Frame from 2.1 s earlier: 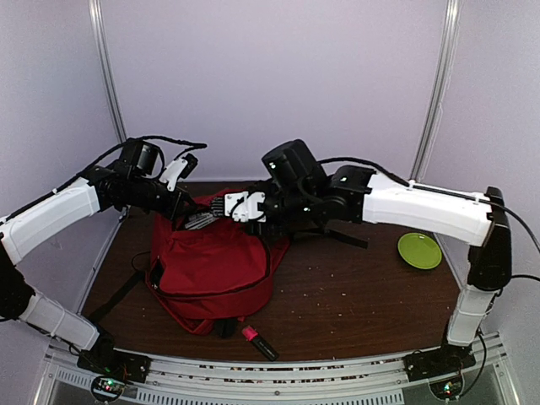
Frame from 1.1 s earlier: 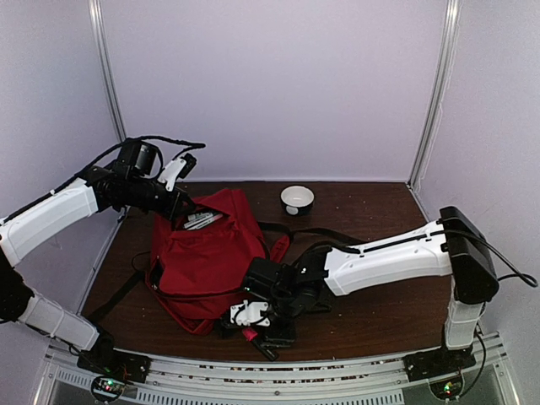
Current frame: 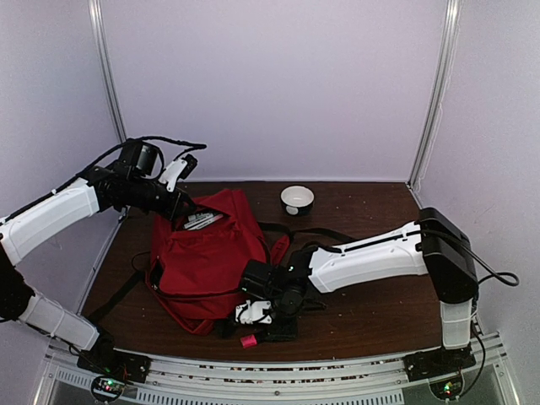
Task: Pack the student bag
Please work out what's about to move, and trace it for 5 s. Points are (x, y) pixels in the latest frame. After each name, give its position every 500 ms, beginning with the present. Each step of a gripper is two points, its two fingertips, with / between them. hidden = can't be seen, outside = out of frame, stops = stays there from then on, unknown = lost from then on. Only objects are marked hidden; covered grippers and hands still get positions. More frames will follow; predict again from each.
black highlighter with pink cap: (262, 337) (263, 339) (252, 314) (226, 256) hidden hidden hidden hidden hidden hidden hidden
robot's left gripper: (196, 208)/(196, 208) (196, 209)/(196, 209) (197, 209)/(197, 209) (198, 211)/(198, 211) (199, 212)/(199, 212) (199, 213)/(199, 213) (199, 213)/(199, 213) (199, 215)/(199, 215) (203, 225)/(203, 225) (209, 229)/(209, 229) (207, 217)/(207, 217)
robot's right gripper: (272, 342)/(271, 324) (264, 348)/(261, 331) (274, 341)/(271, 331) (235, 263)/(233, 251) (211, 240)/(210, 229) (201, 228)/(200, 218) (209, 228)/(207, 209) (228, 246)/(226, 220) (240, 258)/(238, 234) (231, 242)/(231, 227) (227, 245)/(228, 225)

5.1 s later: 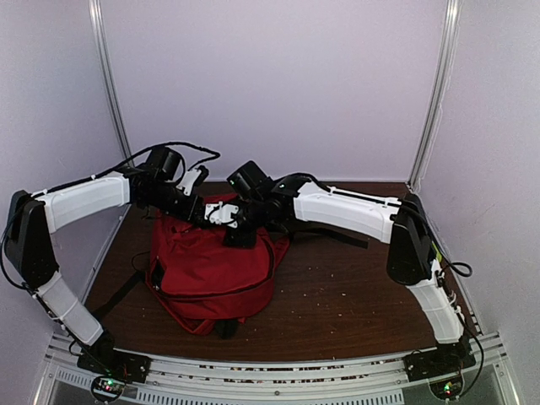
robot's left gripper: (206, 216)/(206, 216) (208, 214)/(208, 214) (209, 215)/(209, 215) (217, 231)/(217, 231) (184, 205)/(195, 208) (175, 238)/(187, 233) (186, 231)/(189, 229) (177, 215)/(177, 215) (180, 215)/(180, 215) (188, 214)/(188, 214) (169, 206)/(175, 206)
robot's right gripper: (226, 243)/(228, 222) (227, 239)/(230, 219) (232, 236)/(232, 235) (232, 226)/(232, 226) (247, 264)/(246, 253) (247, 258)/(247, 246) (245, 258)/(246, 246) (243, 259)/(243, 248) (222, 240)/(224, 229) (209, 236)/(214, 226) (192, 229)/(201, 223)

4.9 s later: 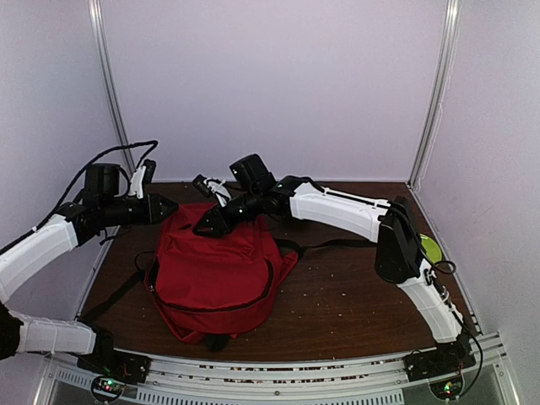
robot's left gripper: (174, 208)/(178, 207) (170, 229)/(176, 228) (177, 238)/(178, 238) (177, 244)/(178, 244) (178, 250)/(178, 250) (174, 252)/(178, 251) (168, 258)/(176, 254) (177, 253)/(179, 252) stops
robot's right gripper: (195, 232)/(203, 225) (187, 231)/(195, 230) (181, 225)/(187, 225) (188, 233)/(196, 232) (183, 246)/(189, 245) (190, 261)/(193, 259) (193, 274)/(194, 271) (198, 257)/(203, 251) (195, 244)/(199, 241) (193, 259)/(200, 254) (195, 255)/(196, 255)

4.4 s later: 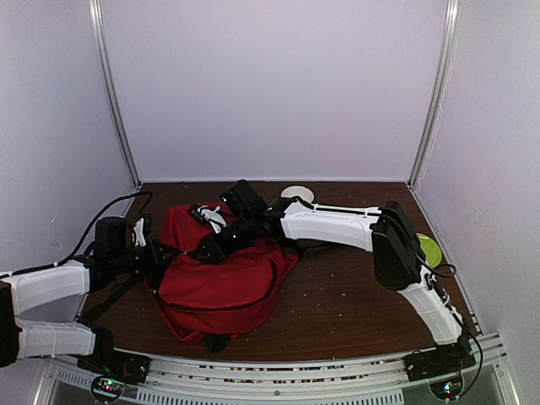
red backpack: (217, 272) (217, 272) (217, 272) (217, 272) (217, 272) (216, 272) (220, 271) (228, 269) (236, 268) stops
robot's left gripper: (178, 253)/(178, 252) (178, 252)/(178, 252) (173, 249)/(173, 249) (169, 251)/(169, 251) (157, 245)/(164, 243) (158, 269)/(165, 267) (156, 279)/(165, 276) (167, 274)/(175, 273) (209, 280)/(215, 286) (207, 300)/(213, 307) (213, 312)/(216, 317)
robot's right gripper: (194, 260)/(201, 254) (194, 257)/(196, 256) (209, 236)/(210, 235) (263, 237)/(263, 237) (271, 228)/(273, 227) (250, 260)/(252, 243) (240, 322)/(235, 300) (276, 292)/(276, 291) (297, 281)/(297, 279) stops

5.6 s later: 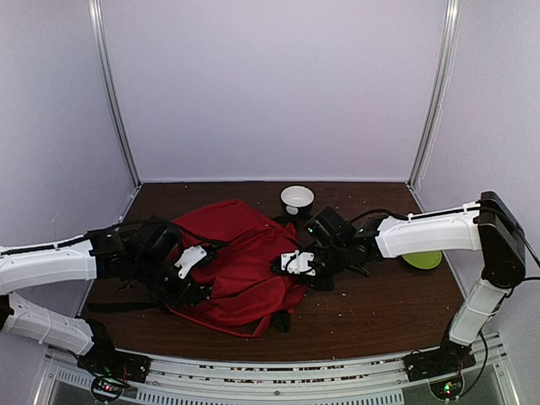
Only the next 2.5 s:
robot's left gripper: (203, 296)/(203, 296) (209, 286)/(209, 286) (214, 290)/(214, 290) (211, 289)/(211, 289) (190, 281)/(190, 281) (181, 258)/(194, 265)
robot's right gripper: (298, 282)/(298, 280) (307, 290)/(305, 275) (241, 311)/(238, 289) (232, 303)/(232, 302) (247, 307)/(247, 305) (259, 285)/(260, 259)

